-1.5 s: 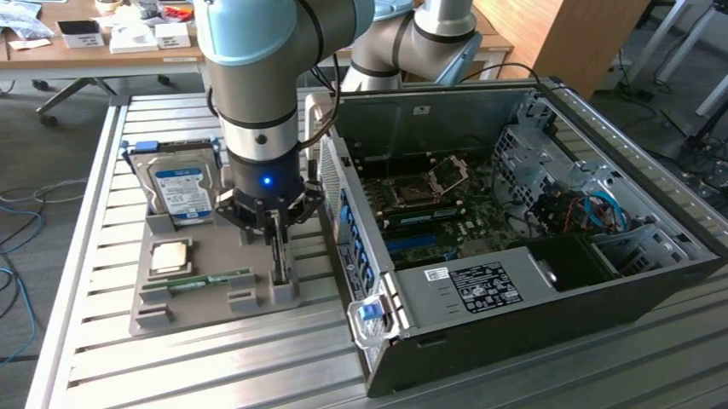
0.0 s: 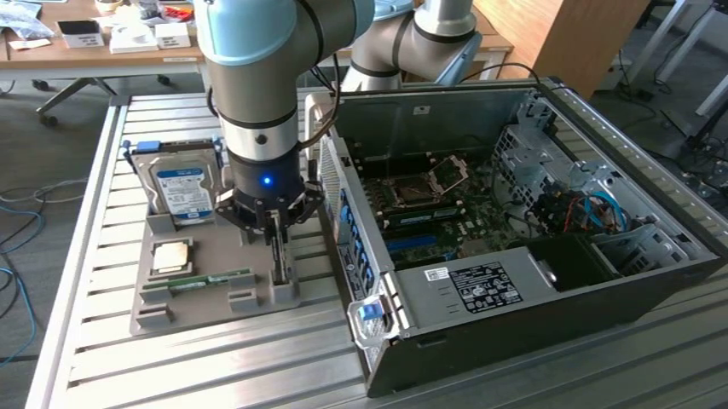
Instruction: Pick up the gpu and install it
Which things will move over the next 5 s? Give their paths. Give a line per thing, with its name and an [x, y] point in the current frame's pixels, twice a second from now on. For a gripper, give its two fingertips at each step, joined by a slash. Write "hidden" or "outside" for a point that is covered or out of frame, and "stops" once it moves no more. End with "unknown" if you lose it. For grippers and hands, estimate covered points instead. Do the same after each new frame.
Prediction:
graphics card: [278, 241] [278, 241] [277, 241] [277, 239] [276, 236] [275, 230] [274, 224] [273, 214] [273, 203] [272, 193] [271, 183]
gripper: [283, 238]/[270, 240] [282, 238]/[270, 240] [282, 238]/[270, 240] [282, 236]/[270, 238] [282, 232]/[269, 233] [281, 226]/[269, 227] [281, 218]/[268, 220] [280, 209]/[267, 211] [279, 199]/[265, 200] [278, 188]/[264, 190] [278, 179]/[263, 181]

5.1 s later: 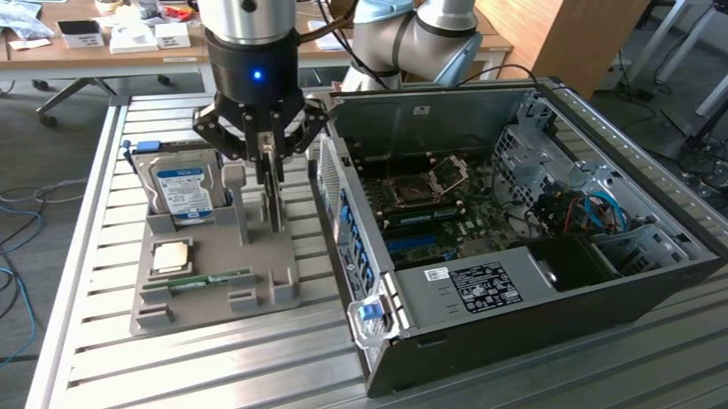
graphics card: [271, 181] [270, 171] [269, 161] [268, 153] [268, 148] [267, 142] [267, 140] [268, 140] [271, 139] [276, 138] [282, 137]
gripper: [277, 177]/[263, 179] [277, 168]/[262, 169] [276, 158]/[260, 160] [275, 151]/[259, 152] [275, 144]/[259, 145] [274, 138]/[258, 139] [274, 137]/[258, 139] [275, 137]/[259, 139] [278, 137]/[262, 138] [282, 137]/[266, 138] [288, 136]/[272, 137]

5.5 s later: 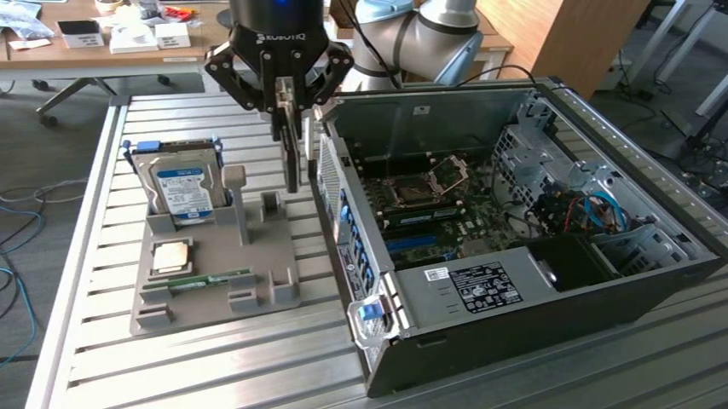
graphics card: [289, 136] [296, 136] [304, 135] [312, 134] [322, 134] [333, 133] [346, 132] [358, 132] [370, 131] [382, 130] [395, 128]
gripper: [295, 135]/[279, 137] [301, 134]/[285, 136] [308, 134]/[292, 135] [315, 133]/[300, 134] [325, 132]/[310, 133] [336, 131]/[321, 132] [347, 129]/[333, 131] [360, 128]/[346, 129] [373, 126]/[358, 127] [385, 125]/[371, 126] [397, 123]/[384, 125]

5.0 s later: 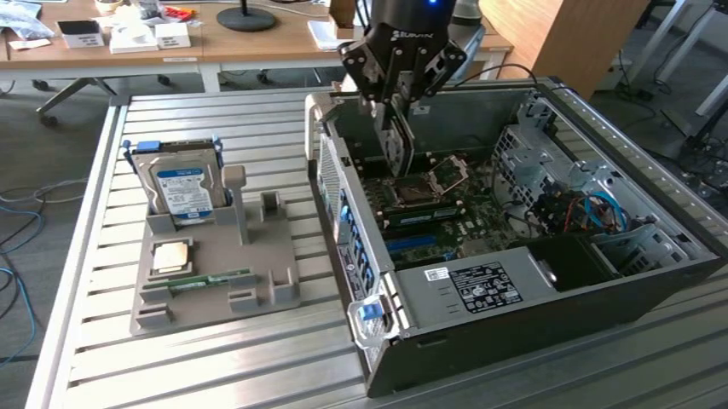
graphics card: [395, 128] [406, 128] [419, 126] [429, 125] [436, 125] [444, 124] [452, 124] [459, 123] [467, 121] [474, 121] [482, 119]
gripper: [397, 123]/[384, 125] [409, 122]/[396, 123] [422, 121]/[409, 122] [431, 120]/[418, 121] [438, 119]/[426, 120] [446, 118]/[434, 119] [455, 117]/[442, 118] [462, 116]/[450, 117] [470, 115]/[458, 116] [478, 115]/[465, 116] [487, 114]/[475, 115]

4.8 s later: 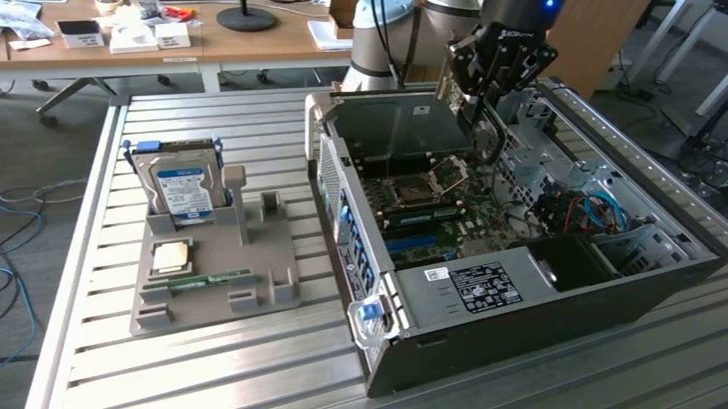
graphics card: [479, 119] [487, 118] [492, 118] [495, 117] [497, 117] stops
gripper: [483, 114]/[471, 115] [492, 113]/[481, 114] [499, 112]/[487, 113] [499, 112]/[488, 113] [499, 112]/[488, 113] [502, 112]/[491, 113] stops

